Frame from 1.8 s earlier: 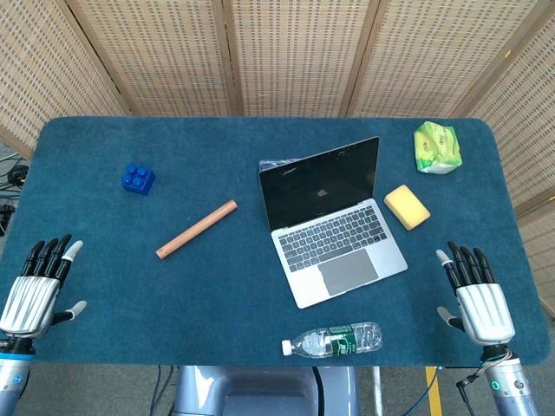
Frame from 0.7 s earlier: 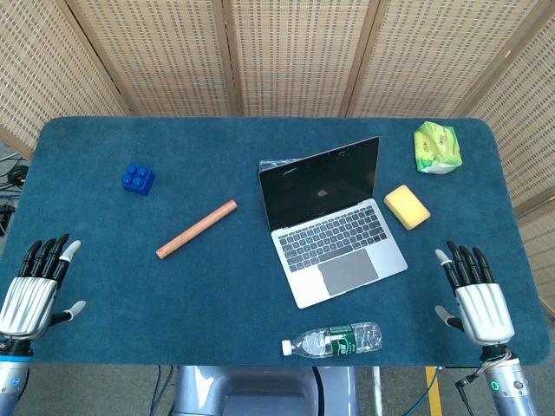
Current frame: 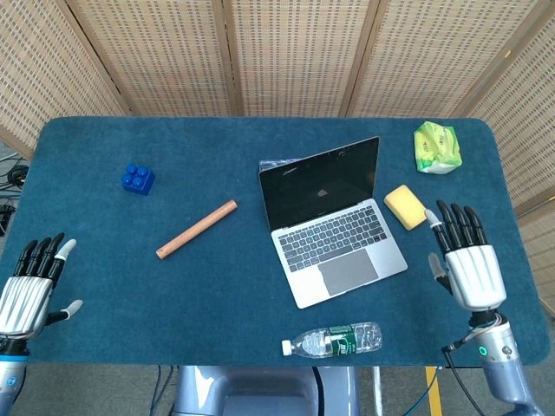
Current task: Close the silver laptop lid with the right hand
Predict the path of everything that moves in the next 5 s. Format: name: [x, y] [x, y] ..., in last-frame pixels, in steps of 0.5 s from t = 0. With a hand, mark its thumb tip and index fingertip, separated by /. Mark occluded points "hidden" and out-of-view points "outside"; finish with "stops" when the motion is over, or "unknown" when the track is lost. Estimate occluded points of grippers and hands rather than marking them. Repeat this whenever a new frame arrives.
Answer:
left robot hand: [81, 302]/[74, 241] [83, 302]/[79, 241] [87, 302]/[83, 242] [88, 302]/[84, 241] [86, 301]/[82, 240] [86, 301]/[83, 240] [87, 301]/[84, 241] [89, 302]/[87, 241] [90, 303]/[88, 243] [93, 304]/[92, 244] [94, 305]/[94, 245]
right robot hand: [432, 256]/[427, 211] [406, 211]/[381, 163] [361, 184]/[336, 146] [323, 180]/[304, 153] [308, 175]/[290, 151] [303, 177]/[287, 155] [302, 178]/[287, 157] [307, 177]/[294, 158] [317, 178]/[305, 159] [330, 180]/[319, 161] [333, 186]/[322, 166]

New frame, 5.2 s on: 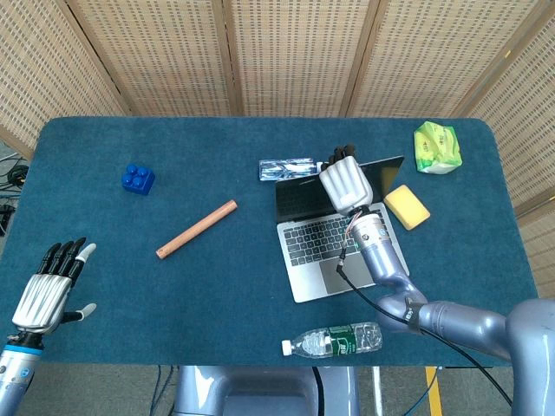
silver laptop: [337, 230] [338, 232] [339, 236] [340, 241] [341, 247] stops
left robot hand: [95, 306]/[95, 245] [96, 307]/[97, 247] [98, 309]/[99, 248] [99, 310]/[101, 250] [101, 311]/[103, 252] [103, 313]/[107, 254] [105, 315]/[109, 255] [106, 316]/[112, 257] stops
right robot hand: [334, 188]/[323, 168] [339, 193]/[330, 172] [346, 198]/[336, 177] [358, 203]/[348, 182] [371, 213]/[360, 192] [387, 227]/[378, 205] [400, 238]/[393, 216] [411, 247]/[404, 226] [412, 258]/[407, 239] [407, 269]/[401, 250] [401, 273]/[394, 255]

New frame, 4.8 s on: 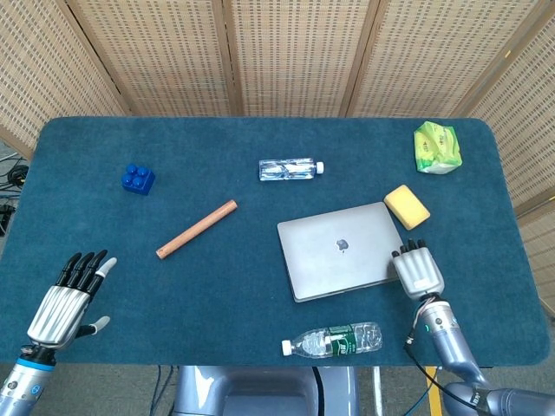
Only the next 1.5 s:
right robot hand: [401, 271]/[395, 254] [399, 274]/[392, 257] [402, 271]/[395, 252] [420, 267]/[414, 229]

